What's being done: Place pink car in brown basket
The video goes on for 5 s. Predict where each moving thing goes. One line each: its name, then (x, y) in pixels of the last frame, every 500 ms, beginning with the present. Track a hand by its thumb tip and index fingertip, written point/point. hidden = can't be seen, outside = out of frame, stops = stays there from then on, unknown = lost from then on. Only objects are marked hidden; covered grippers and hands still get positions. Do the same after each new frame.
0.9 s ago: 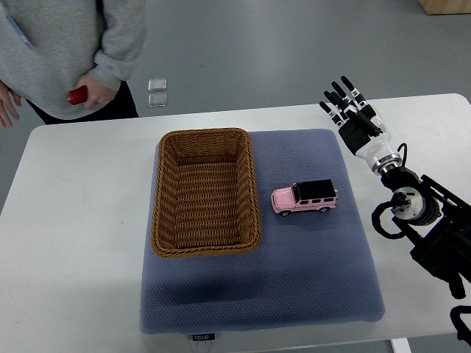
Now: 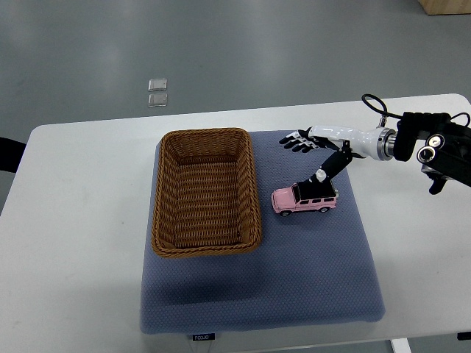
pink toy car: (304, 198) (304, 198) (303, 198) (311, 187) (296, 170) (280, 154) (221, 160) (201, 191) (205, 204) stops
black and white robot hand: (310, 181)/(280, 142) (325, 207)/(294, 169) (325, 208)/(305, 179) (335, 194)/(317, 166) (319, 174)/(300, 146) (303, 154)/(283, 127) (246, 159)/(228, 128) (221, 188)/(204, 158) (230, 202)/(210, 174) (228, 166)/(201, 114) (328, 93)/(327, 51)

